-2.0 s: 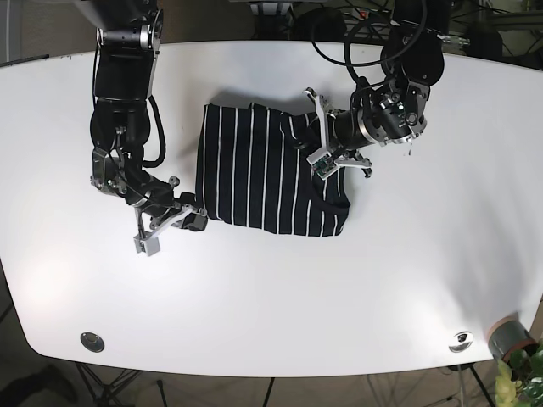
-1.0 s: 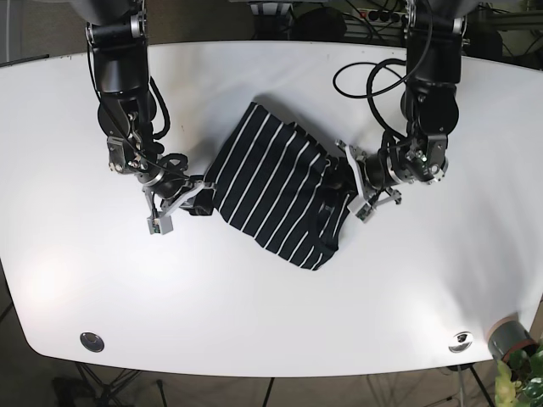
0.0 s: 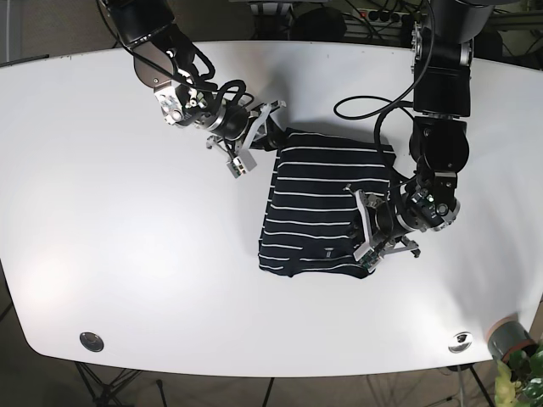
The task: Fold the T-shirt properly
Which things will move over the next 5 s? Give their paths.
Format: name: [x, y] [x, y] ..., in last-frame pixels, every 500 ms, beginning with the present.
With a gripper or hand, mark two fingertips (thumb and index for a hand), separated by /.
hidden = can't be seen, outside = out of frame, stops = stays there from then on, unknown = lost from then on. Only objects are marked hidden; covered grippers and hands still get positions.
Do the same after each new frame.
navy striped T-shirt: [326, 203] [326, 203] [326, 203] [338, 201] [397, 189] [456, 177] [504, 165] [516, 157] stops
robot's left gripper: [353, 240]/[348, 235] [339, 224]/[328, 215] [349, 255]/[319, 246] [328, 227]/[299, 218] [348, 204]/[323, 190] [457, 184]/[435, 175] [515, 161]/[493, 154] [526, 180]/[503, 171] [492, 212]/[465, 203] [413, 206]/[383, 198] [377, 184]/[346, 176]
robot's right gripper: [278, 148]/[272, 150] [279, 155]/[272, 158] [225, 167]/[219, 168] [206, 169]/[200, 170] [207, 170]/[201, 171] [213, 176]/[207, 177] [218, 173]/[211, 174] [216, 171]/[209, 173] [195, 174]/[188, 176] [182, 183]/[174, 185] [157, 165]/[149, 166]

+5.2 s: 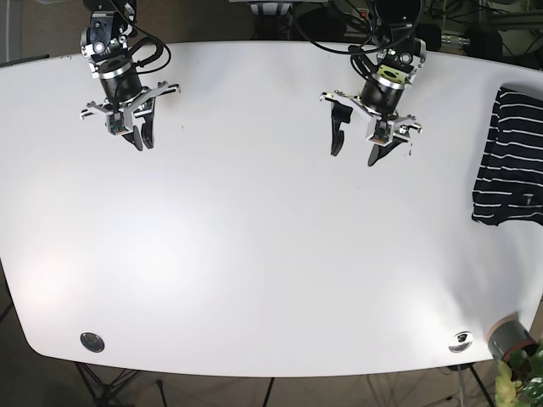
grey T-shirt: hidden hidden hidden hidden [83, 302] [198, 247] [230, 219] [236, 214] stops
robot's left gripper: [371, 165]/[339, 156] [398, 117]/[366, 110] [395, 32]/[364, 24] outside outside outside outside [391, 29]/[360, 19] [401, 86]/[368, 79] [408, 131]/[374, 125] [418, 145]/[376, 139]
robot's right gripper: [151, 150]/[143, 152] [156, 100]/[149, 102] [160, 31]/[152, 33] outside outside outside outside [157, 4]/[149, 6] [143, 53]/[135, 55] [146, 109]/[137, 111] [163, 164]/[138, 173]

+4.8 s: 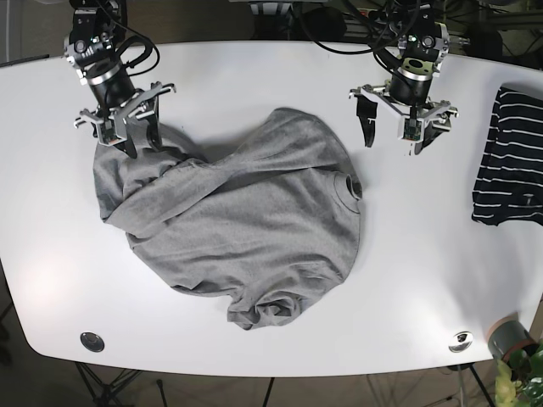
navy striped T-shirt: [514, 159] [514, 159] [514, 159] [514, 159] [514, 159] [514, 159] [514, 159] [514, 159] [514, 159] [514, 159] [492, 196]
grey T-shirt: [236, 214] [236, 214] [236, 214] [236, 214] [236, 214] [231, 213] [227, 212] stops
human hand: outside outside outside outside outside outside outside outside outside [506, 218]/[527, 212] [472, 246]/[488, 232]
robot's left gripper: [415, 142]/[373, 135] [423, 145]/[381, 139] [425, 144]/[383, 138] [423, 141]/[382, 136] [423, 141]/[381, 136] [423, 141]/[382, 134] [427, 141]/[386, 134] [426, 147]/[386, 139] [427, 146]/[386, 139] stops
robot's right gripper: [154, 147]/[134, 152] [200, 187]/[176, 200] [273, 208]/[253, 227] [340, 199]/[311, 234] [352, 202]/[324, 232] [342, 216]/[312, 238] [314, 197]/[287, 218] [290, 212]/[260, 230] [350, 194]/[322, 218] [344, 212]/[316, 231] [340, 203]/[312, 221]

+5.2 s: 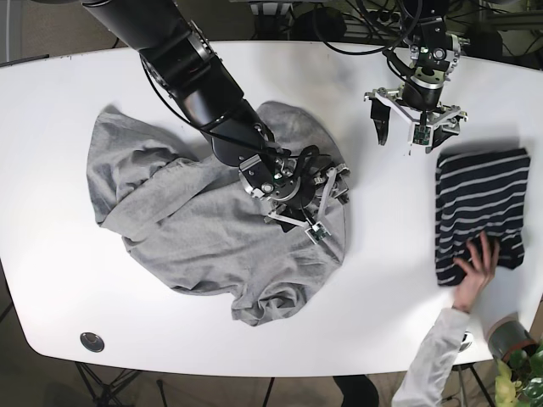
grey T-shirt: [224, 213] [224, 213] [224, 213] [224, 213] [224, 213] [224, 213] [211, 228] [195, 246] [180, 285] [205, 301] [203, 299]
robot's left gripper: [426, 143]/[386, 135] [426, 142]/[386, 135] [425, 140]/[386, 133] [428, 142]/[388, 135] [428, 142]/[389, 134] [428, 142]/[389, 134] [430, 145]/[390, 137] [423, 147]/[383, 139] [396, 166]/[355, 154] [355, 198]/[314, 181] [312, 233]/[276, 214]
robot's right gripper: [342, 202]/[313, 220] [349, 204]/[323, 227] [343, 209]/[317, 232] [342, 197]/[316, 221] [338, 197]/[317, 215] [330, 209]/[328, 211] [286, 286]/[283, 287] [217, 400]/[213, 402] outside outside outside

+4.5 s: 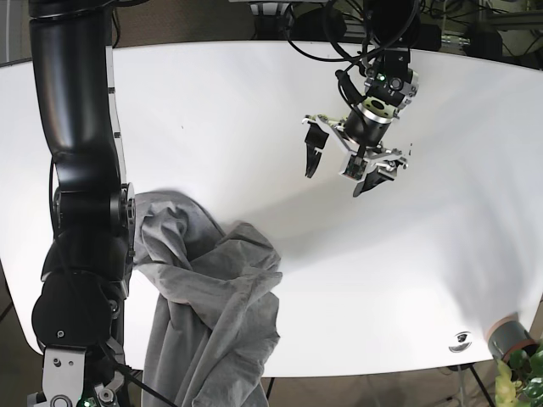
grey T-shirt: [205, 301] [203, 299] [200, 297] [200, 296] [200, 295] [204, 292] [212, 285] [229, 271] stops
robot's left gripper: [355, 198]/[314, 181] [312, 233]/[276, 214] [284, 256]/[251, 239] [268, 249]/[238, 229] [260, 243]/[246, 234] [251, 238]/[250, 238] [308, 263]/[307, 263] [338, 203]/[338, 203] [337, 190]/[321, 176] [338, 214]/[315, 194] [337, 220]/[314, 204]

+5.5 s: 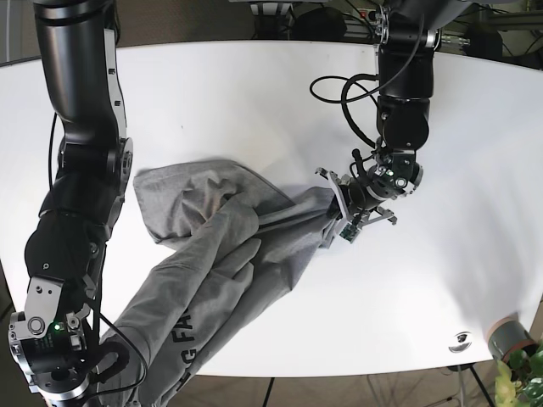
grey T-shirt: [224, 266] [256, 293] [266, 335] [261, 333] [268, 276] [276, 223] [281, 195] [285, 181] [288, 168] [290, 159] [290, 159]
robot's left gripper: [334, 216]/[333, 215] [386, 326]/[384, 325] [475, 405]/[474, 404] [499, 364]/[497, 364] [479, 274]/[478, 274] [493, 191]/[492, 190] [495, 172]/[494, 172] [503, 156]/[502, 156] [495, 160]/[495, 160] stops
robot's right gripper: outside outside outside outside [51, 293]/[47, 293] [84, 193]/[81, 192] [116, 141]/[114, 141] [125, 98]/[123, 98] [133, 73]/[128, 74] [144, 65]/[113, 75] [157, 79]/[131, 86]

